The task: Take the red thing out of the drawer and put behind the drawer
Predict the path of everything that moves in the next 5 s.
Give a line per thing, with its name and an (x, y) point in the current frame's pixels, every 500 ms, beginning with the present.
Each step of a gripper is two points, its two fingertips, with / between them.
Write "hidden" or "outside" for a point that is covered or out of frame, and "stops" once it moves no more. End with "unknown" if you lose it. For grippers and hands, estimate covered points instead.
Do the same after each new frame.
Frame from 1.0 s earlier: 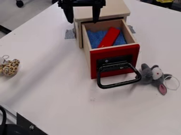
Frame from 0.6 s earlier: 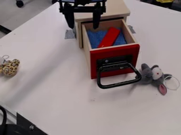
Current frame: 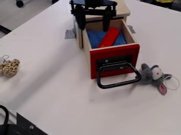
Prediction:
red rectangular block: (108, 39) (108, 39) (108, 40) (108, 40) (105, 40) (105, 39) (105, 39) (105, 32) (107, 2) (88, 6) (72, 24)
wooden drawer with red front: (110, 50) (110, 50) (110, 49) (110, 49) (108, 49) (108, 51) (108, 52) stops
black robot gripper: (83, 30)/(105, 31) (90, 32)/(112, 34) (90, 35)/(112, 37) (91, 39)/(111, 40) (90, 42)/(110, 43) (92, 42)/(112, 43) (95, 43)/(113, 44) (98, 38)/(115, 39) (102, 14)/(120, 12) (83, 19)/(101, 19) (67, 34)/(84, 34)

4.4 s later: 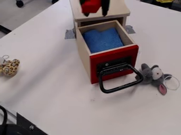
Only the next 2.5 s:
red rectangular block: (92, 3) (75, 20) (59, 38) (46, 52) stops
black robot gripper: (87, 16)/(104, 16) (70, 31)/(87, 31) (54, 46)/(70, 46) (40, 57)/(56, 57) (38, 49)/(57, 49) (36, 42)/(59, 41)

